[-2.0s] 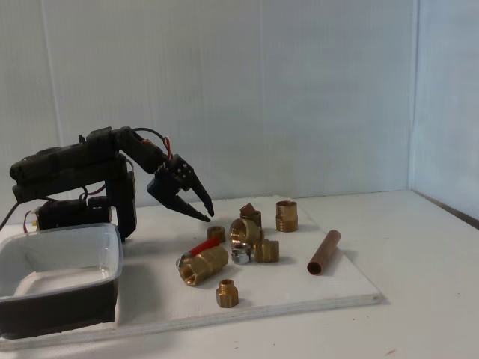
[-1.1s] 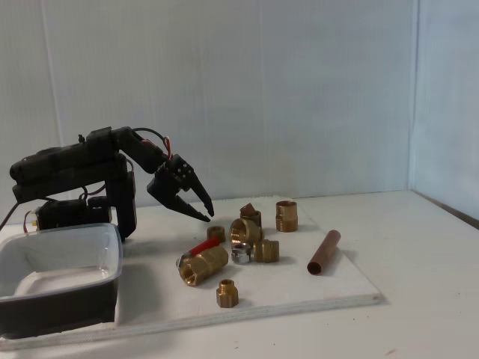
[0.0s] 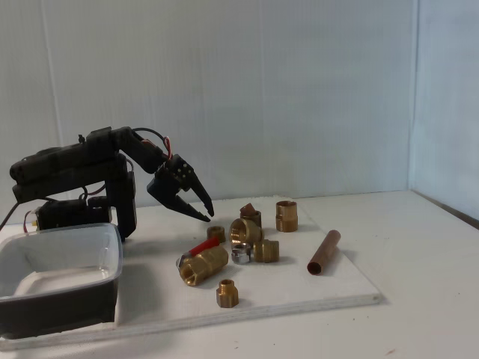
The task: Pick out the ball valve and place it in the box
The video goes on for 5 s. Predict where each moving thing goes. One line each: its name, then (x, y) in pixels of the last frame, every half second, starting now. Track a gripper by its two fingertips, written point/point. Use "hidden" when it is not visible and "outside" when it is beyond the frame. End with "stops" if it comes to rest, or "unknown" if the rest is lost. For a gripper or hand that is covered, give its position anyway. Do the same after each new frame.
gripper: (212, 219)/(212, 219) (212, 219)/(212, 219) (234, 189)/(234, 189) (228, 124)/(228, 124) (244, 113)/(244, 113) (232, 133)/(232, 133) (224, 164)/(224, 164) (214, 178)/(214, 178) (211, 188)/(211, 188) (192, 206)/(203, 201) (185, 228)/(215, 215)

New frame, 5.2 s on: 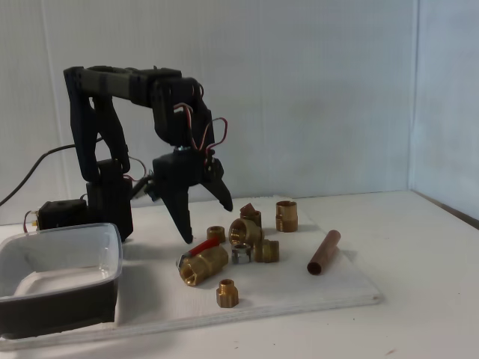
gripper: (190, 242)/(220, 228) (190, 263)/(222, 247) (180, 269)/(211, 252) (182, 276)/(220, 255) (184, 276)/(226, 256) (181, 270)/(223, 250) (183, 269)/(222, 249) (185, 278)/(223, 258) (184, 279)/(223, 259) (180, 281)/(220, 261) (180, 281)/(220, 261)

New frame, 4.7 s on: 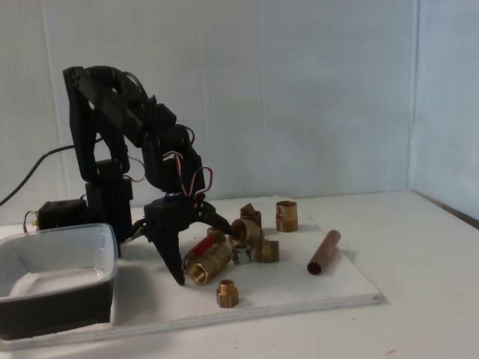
brass ball valve with red handle: (208, 260) (208, 260) (206, 261) (206, 262) (205, 263) (203, 265) (202, 267) (200, 269) (199, 268) (194, 261) (192, 253)
gripper: (180, 281)/(220, 261) (180, 281)/(220, 261) (179, 285)/(211, 268) (179, 285)/(210, 269) (178, 286)/(202, 274) (177, 287)/(200, 275) (177, 286)/(188, 281) (177, 286)/(188, 281) (177, 286)/(185, 282) (178, 278)/(186, 274) (175, 255)/(183, 251)

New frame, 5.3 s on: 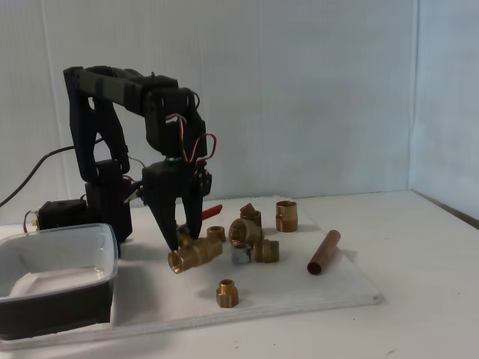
brass ball valve with red handle: (195, 246) (179, 229) (164, 211) (140, 211) (106, 217) (72, 224) (49, 228) (43, 231) (45, 235) (53, 237) (62, 239)
gripper: (177, 249)/(185, 246) (175, 210)/(183, 207) (148, 209)/(159, 206) (121, 214)/(134, 212) (89, 219)/(103, 217) (52, 223)/(66, 222) (28, 230)/(42, 228) (22, 232)/(36, 230) (17, 238)/(30, 235) (29, 248)/(38, 243) (46, 247)/(53, 242)

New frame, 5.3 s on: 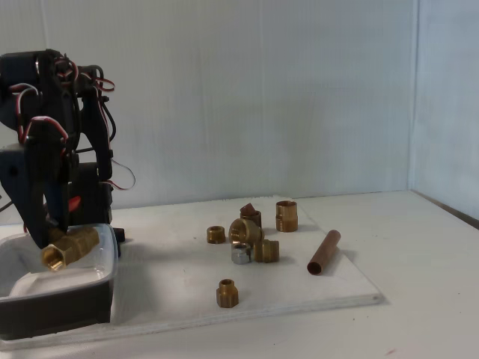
brass ball valve with red handle: (67, 240) (65, 251) (62, 263) (60, 272) (57, 277) (49, 283) (53, 287) stops
gripper: (46, 247)/(53, 242) (47, 271)/(54, 266) (36, 272)/(44, 267) (35, 289)/(44, 284) (35, 290)/(43, 284) (30, 290)/(44, 281) (37, 271)/(51, 264) (115, 199)/(127, 196) (230, 180)/(243, 173) (230, 173)/(243, 166) (220, 203)/(234, 198)

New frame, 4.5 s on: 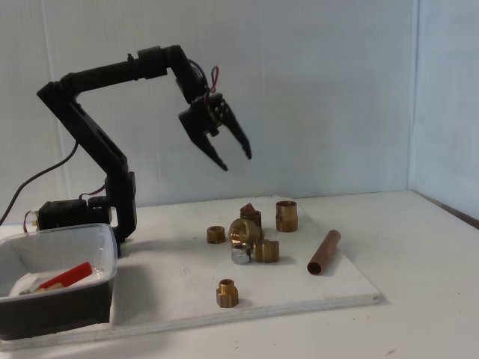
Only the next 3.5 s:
gripper: (230, 173)/(243, 166) (220, 203)/(234, 198) (209, 199)/(221, 191) (214, 204)/(223, 193) (216, 217)/(225, 207) (210, 222)/(212, 220) stops

